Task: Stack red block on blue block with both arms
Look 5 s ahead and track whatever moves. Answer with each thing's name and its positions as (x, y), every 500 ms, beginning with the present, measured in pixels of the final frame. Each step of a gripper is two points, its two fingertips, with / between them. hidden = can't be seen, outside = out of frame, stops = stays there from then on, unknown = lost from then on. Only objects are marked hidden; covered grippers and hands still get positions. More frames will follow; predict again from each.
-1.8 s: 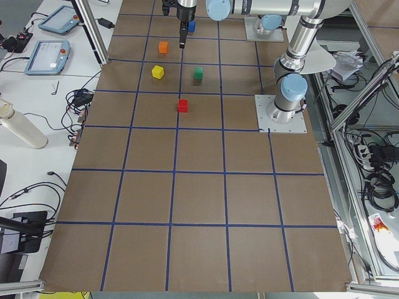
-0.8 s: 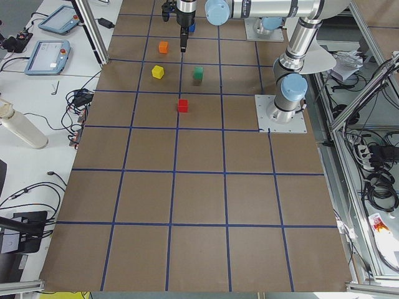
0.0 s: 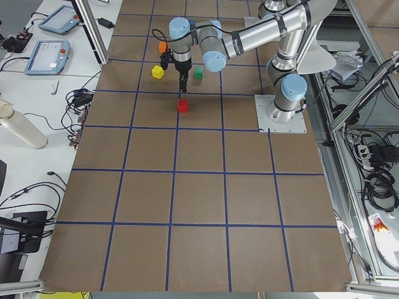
red block: (183, 106) (183, 106) (182, 106) (181, 104) (177, 89) (177, 70) (184, 62) (191, 54) (195, 53) stops
robot's left gripper: (185, 92)/(186, 79) (186, 107)/(188, 94) (185, 111)/(187, 99) (184, 109)/(185, 101) (179, 96)/(180, 88) (176, 65)/(177, 59) (186, 53)/(187, 46) (194, 54)/(194, 48) (196, 55)/(196, 49) (194, 53)/(195, 44) (182, 54)/(183, 43)

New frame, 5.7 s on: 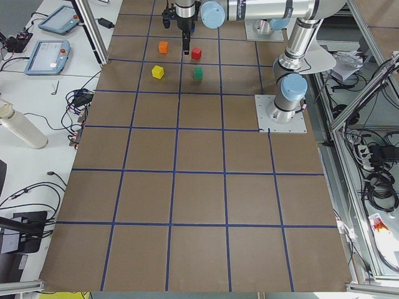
red block: (196, 54) (196, 54) (196, 54) (196, 53) (195, 50) (192, 35) hidden hidden hidden hidden hidden
robot's right gripper: (192, 29)/(195, 21) (192, 43)/(196, 35) (193, 52)/(198, 44) (195, 57)/(200, 49) (195, 55)/(197, 50) (192, 40)/(194, 35) (188, 21)/(190, 16) (189, 16)/(191, 11) (190, 18)/(192, 14) (191, 21)/(193, 16) (191, 22)/(192, 17)

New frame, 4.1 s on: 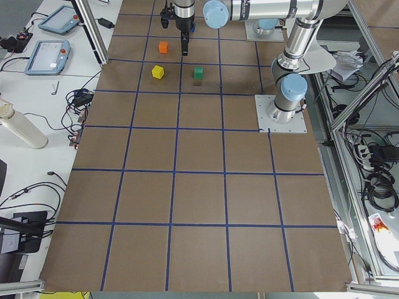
robot's left gripper: (185, 56)/(186, 42) (185, 56)/(186, 42) (185, 56)/(186, 42) (185, 56)/(186, 42) (185, 56)/(186, 42) (184, 55)/(185, 42) (184, 55)/(185, 41) (185, 51)/(186, 38) (184, 46)/(185, 33) (184, 49)/(185, 37) (185, 49)/(187, 37)
robot's right gripper: (191, 19)/(192, 14) (191, 21)/(193, 17) (191, 22)/(192, 17) (189, 22)/(190, 18) (189, 22)/(191, 18) (189, 23)/(191, 16) (187, 17)/(189, 9) outside outside outside outside

